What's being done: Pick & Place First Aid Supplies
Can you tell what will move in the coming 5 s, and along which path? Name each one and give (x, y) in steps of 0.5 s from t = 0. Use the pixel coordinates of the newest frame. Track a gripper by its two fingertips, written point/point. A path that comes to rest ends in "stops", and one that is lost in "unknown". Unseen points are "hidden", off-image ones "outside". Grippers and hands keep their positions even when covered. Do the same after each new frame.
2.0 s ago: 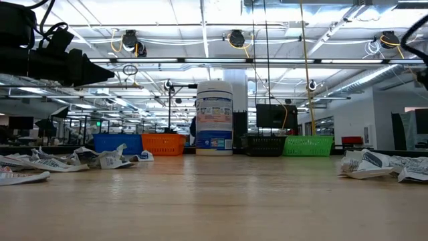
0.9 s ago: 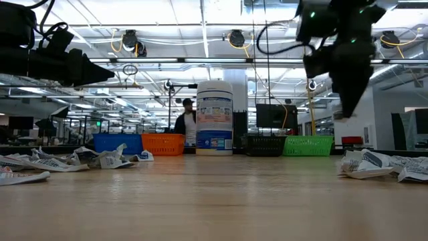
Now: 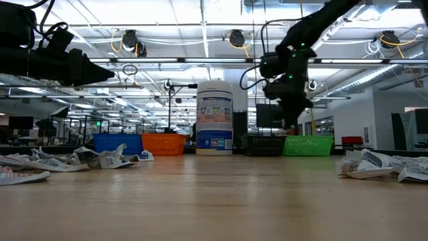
white first aid packet: (286, 125) (268, 133) hidden hidden hidden hidden hidden hidden hidden hidden hidden
white first aid packet: (408, 163) (408, 163) (408, 163) (408, 163) (408, 163) (408, 163) (408, 163) (411, 161) (411, 159) (369, 117) (316, 106)
robot's right gripper: (288, 128)/(288, 128) (267, 130)/(268, 130) (267, 129)/(272, 130) (284, 114)/(291, 116) (323, 113)/(333, 116) (361, 115)/(371, 117) (385, 126)/(396, 128) (400, 160)/(412, 161) (401, 162)/(402, 163) (369, 118)/(369, 118) (317, 107)/(317, 107)

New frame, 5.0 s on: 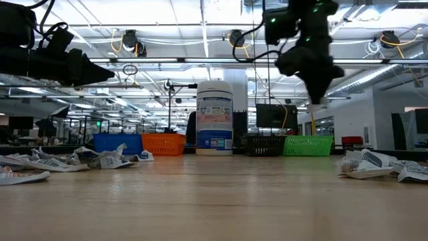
white first aid packet: (316, 106) (285, 113) (265, 120) hidden hidden hidden hidden hidden hidden hidden hidden
robot's right gripper: (317, 107)/(317, 107) (279, 118)/(279, 118) (263, 117)/(263, 117) (260, 116)/(266, 117) (274, 112)/(282, 113) (322, 114)/(331, 115) (395, 120)/(407, 120) outside outside outside (369, 101)/(369, 101)

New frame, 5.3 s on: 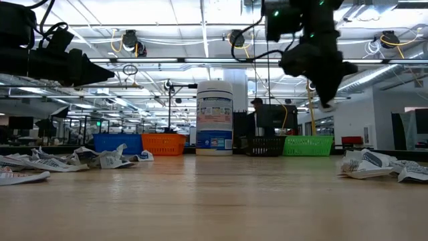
white first aid packet: (328, 106) (286, 120) (268, 128) (265, 133) hidden hidden hidden hidden hidden hidden hidden
white first aid packet: hidden hidden hidden hidden hidden hidden hidden hidden hidden (364, 156) (336, 138)
white first aid packet: (353, 164) (353, 164) (353, 164) (353, 164) (353, 164) (353, 164) (353, 164) (351, 164) (350, 165) (348, 164) (344, 163)
white wipes canister: (214, 118) (211, 119) (205, 119) stops
robot's right gripper: (328, 108)/(328, 108) (284, 122)/(284, 122) (265, 124)/(265, 124) (261, 124)/(267, 125) (264, 117)/(271, 118) (276, 107)/(284, 108) (319, 108)/(327, 109) (342, 124)/(351, 126) (365, 165)/(373, 165) (361, 161)/(362, 161) (337, 122)/(337, 122)

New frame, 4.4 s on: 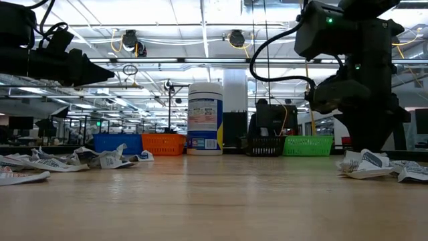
white first aid packet: (369, 159) (342, 142) (315, 124) (298, 113) hidden hidden hidden hidden hidden hidden hidden
white first aid packet: (349, 165) (345, 163) (340, 161) stops
robot's right gripper: (363, 166)/(364, 166) (343, 130)/(343, 130) (318, 108)/(318, 108) (294, 120)/(294, 120) (270, 125)/(270, 125) (261, 127)/(262, 127) (266, 120)/(274, 121) (279, 115)/(288, 116) (310, 120)/(321, 122) (328, 136)/(340, 138) (335, 162)/(347, 163)

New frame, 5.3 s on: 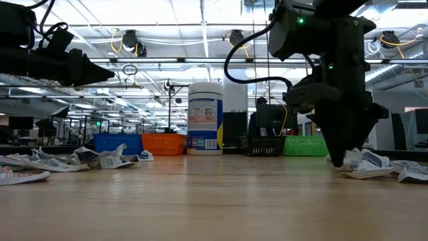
white first aid packet: (341, 159) (324, 126) (286, 111) (267, 118) (260, 123) hidden hidden hidden hidden hidden hidden
robot's right gripper: (338, 165)/(345, 165) (327, 129)/(329, 129) (285, 113)/(286, 114) (264, 121)/(265, 121) (258, 125)/(259, 126) (257, 123)/(264, 124) (284, 111)/(286, 114) (339, 102)/(327, 106) (397, 87)/(370, 96) outside/(417, 91) outside

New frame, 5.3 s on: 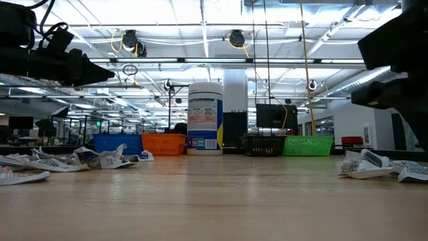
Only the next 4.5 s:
white first aid packet: hidden hidden (426, 127) (368, 113) (325, 115) (290, 126) (265, 127) hidden hidden hidden
robot's right gripper: outside outside outside (380, 97)/(380, 97) (309, 114)/(309, 114) (290, 124)/(290, 124) (263, 124)/(263, 124) (268, 120)/(270, 120) (290, 118)/(294, 118) (315, 119)/(322, 119)

